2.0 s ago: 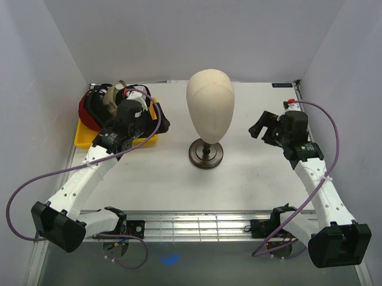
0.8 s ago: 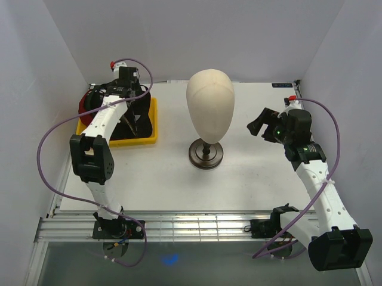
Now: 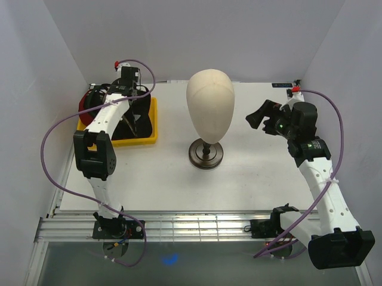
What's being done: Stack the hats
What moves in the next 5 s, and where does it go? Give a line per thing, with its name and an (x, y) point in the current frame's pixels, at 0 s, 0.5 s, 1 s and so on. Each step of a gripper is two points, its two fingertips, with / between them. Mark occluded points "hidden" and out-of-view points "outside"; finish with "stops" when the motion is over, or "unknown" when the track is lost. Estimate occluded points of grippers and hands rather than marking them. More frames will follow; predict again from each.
black cap with gold R logo: (136, 109) (137, 94) (133, 73) (130, 78) (127, 93) (127, 106) (131, 107) (135, 105) (126, 102) (116, 90) (119, 68)
robot's left gripper: (126, 100)/(126, 100) (124, 79)/(124, 79) (121, 56)/(121, 56) (119, 60)/(119, 60) (109, 75)/(109, 75) (116, 90)/(116, 90) (116, 92)/(116, 92) (117, 93)/(117, 93) (115, 93)/(115, 93) (111, 81)/(117, 75) (70, 33)/(89, 20)
robot's right gripper: (247, 117)/(263, 121) (253, 93)/(270, 95) (229, 61)/(247, 54) (156, 90)/(176, 69) (124, 127)/(145, 109) (112, 131)/(132, 114) (100, 130)/(121, 116) (107, 129)/(127, 118) (124, 125)/(126, 124) (130, 116)/(130, 115) (140, 92)/(140, 92)

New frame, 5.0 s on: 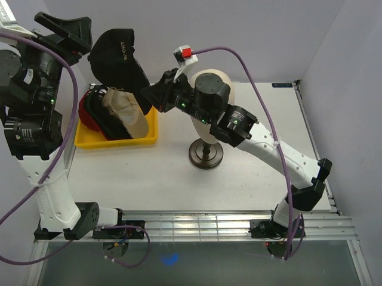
black cap with gold R logo: (119, 66) (144, 72) (205, 72) (215, 83) (215, 91) (215, 100) (215, 100) (216, 100) (216, 100) (217, 102) (219, 105)
mannequin head on stand: (209, 114) (209, 114) (209, 114) (213, 116) (215, 117) (216, 116) (216, 115) (216, 115) (217, 114) stops
robot's left gripper: (67, 29)/(87, 17) (76, 26)/(94, 16) (94, 39)/(111, 30) (99, 48)/(116, 40) (108, 61)/(122, 55) (148, 112)/(149, 112) (186, 151)/(192, 148) (202, 155)/(212, 155) (206, 148)/(219, 149) (204, 143)/(218, 143) (202, 138)/(217, 138)
robot's right gripper: (140, 92)/(141, 91) (169, 91)/(170, 91) (223, 96)/(223, 97) (234, 107)/(233, 107) (236, 114)/(236, 115) (237, 120)/(237, 121) (237, 121)/(237, 121) (237, 121)/(237, 121) (238, 121)/(237, 121) (239, 124)/(239, 124) (242, 126)/(241, 127)

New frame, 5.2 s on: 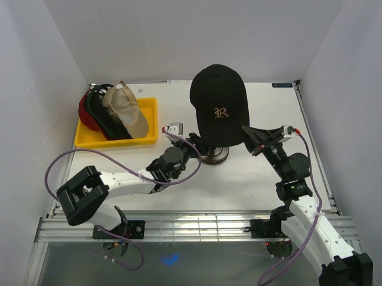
black cap with gold R logo: (220, 106) (220, 105) (221, 105) (221, 105) (220, 105) (214, 103) (209, 101) stops
mannequin head on stand: (217, 111) (217, 110) (217, 110) (218, 110) (215, 111) (211, 110) (207, 109) stops
robot's left gripper: (196, 137)/(209, 137) (182, 136)/(193, 135) (188, 128)/(200, 127) (191, 125)/(203, 125) (191, 125)/(203, 125) (189, 123)/(201, 123) (176, 116)/(189, 115) (168, 113)/(181, 111) (164, 113)/(177, 111) (167, 109)/(181, 107) (170, 109)/(183, 107)
robot's right gripper: (242, 126)/(240, 129) (247, 117)/(245, 128) (255, 110)/(258, 122) (247, 108)/(250, 119) (237, 112)/(240, 119) (230, 123)/(233, 129) (217, 128)/(221, 134) (226, 126)/(230, 133) (248, 115)/(249, 124) (242, 108)/(241, 114) (234, 107)/(233, 112)

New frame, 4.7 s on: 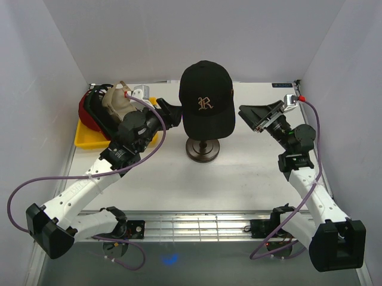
robot's left gripper: (169, 110)/(183, 107) (170, 109)/(184, 107) (171, 109)/(184, 107) (171, 109)/(184, 108) (175, 110)/(183, 109) (172, 113)/(184, 111) (172, 112)/(180, 111) (171, 112)/(179, 111) (167, 115)/(177, 114) (157, 113)/(169, 111) (120, 110)/(131, 102)
robot's right gripper: (240, 106)/(239, 111) (233, 108)/(232, 112) (231, 110)/(230, 113) (231, 113)/(231, 114) (231, 115)/(231, 116) (231, 115)/(231, 116) (230, 115)/(231, 116) (230, 114)/(230, 115) (232, 118)/(233, 121) (236, 120)/(239, 124) (246, 110)/(251, 114)

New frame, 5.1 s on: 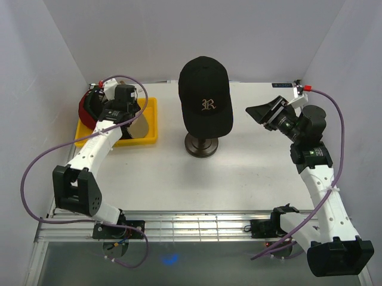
beige cap with black R logo: (125, 110) (125, 110) (125, 110) (125, 106) (123, 80) (119, 73) (120, 86) (123, 97) (124, 100) (118, 100) (113, 88)
robot's left gripper: (119, 113)/(130, 106) (115, 115)/(126, 109) (118, 120)/(124, 116) (122, 110)/(122, 110) (115, 84)/(115, 84) (108, 77)/(108, 77) (108, 99)/(108, 99) (109, 108)/(109, 108) (113, 109)/(113, 109) (112, 108)/(113, 108) (92, 62)/(106, 55)
robot's right gripper: (247, 108)/(252, 111) (247, 108)/(253, 111) (246, 106)/(253, 109) (249, 96)/(256, 97) (218, 90)/(228, 85) (166, 113)/(177, 104) (124, 144)/(135, 133) (116, 138)/(128, 127) (120, 133)/(131, 123) (124, 126)/(124, 126) (131, 111)/(131, 111)

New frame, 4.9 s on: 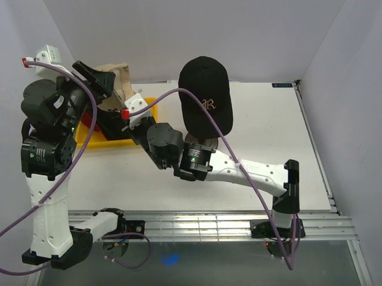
beige cap with black R logo: (112, 91) (126, 75) (181, 48) (209, 57) (207, 66) (208, 71) (206, 76) (206, 81) (205, 85) (206, 90) (207, 93)
robot's left gripper: (99, 79)/(112, 72) (67, 35)/(82, 28) (83, 54)/(98, 47) (103, 68)/(116, 61) (105, 69)/(118, 63) (107, 70)/(119, 64) (108, 72)/(121, 66) (109, 75)/(122, 69) (110, 77)/(123, 71) (114, 81)/(125, 75) (115, 82)/(126, 77)
robot's right gripper: (129, 115)/(129, 115) (150, 97)/(150, 97) (197, 71)/(197, 71) (223, 83)/(223, 83) (221, 91)/(221, 91) (222, 95)/(222, 95) (221, 99)/(221, 99) (221, 105)/(221, 105) (219, 107)/(219, 107) (219, 114)/(219, 114) (220, 117)/(220, 117)

